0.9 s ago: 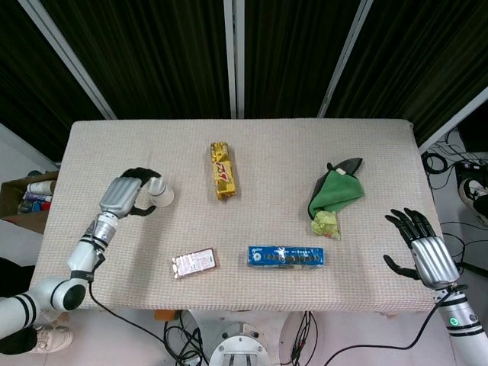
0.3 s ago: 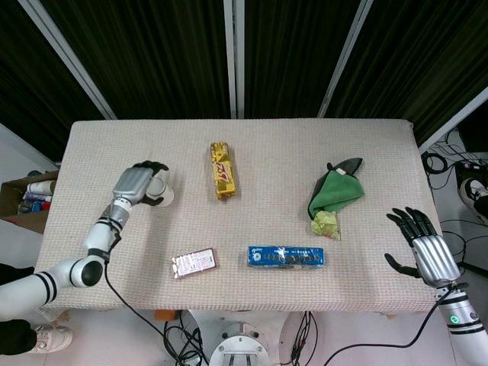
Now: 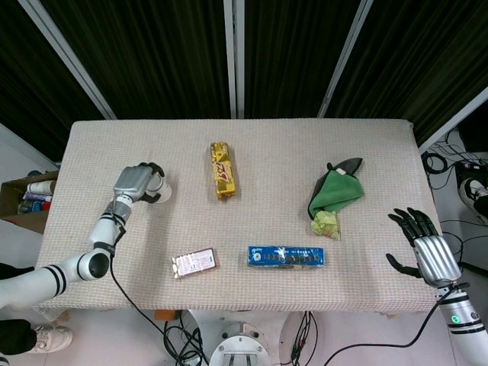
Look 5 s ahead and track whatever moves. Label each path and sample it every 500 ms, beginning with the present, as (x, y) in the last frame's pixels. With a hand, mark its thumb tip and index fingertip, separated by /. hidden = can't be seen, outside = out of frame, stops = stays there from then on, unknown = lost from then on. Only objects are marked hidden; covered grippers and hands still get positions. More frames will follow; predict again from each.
white paper cup: (159, 190) (168, 188) (167, 202) (158, 187) (157, 185) (157, 185) (156, 183) (166, 182) (161, 192) (157, 194) (154, 196)
left robot hand: (159, 195)/(163, 175) (169, 188)/(167, 175) (166, 201)/(166, 189) (147, 204)/(149, 177) (154, 197)/(156, 161) (169, 197)/(168, 165) (168, 194)/(164, 167) (176, 188)/(171, 172) (167, 198)/(162, 178) (148, 204)/(143, 178) (110, 220)/(106, 190)
right robot hand: (387, 255)/(388, 215) (388, 255)/(390, 216) (386, 255)/(387, 216) (387, 256)/(389, 217) (390, 257)/(392, 217) (392, 258)/(395, 218) (393, 259)/(397, 220) (393, 259)/(396, 219) (392, 259)/(396, 219) (394, 259)/(398, 218) (396, 255)/(400, 215)

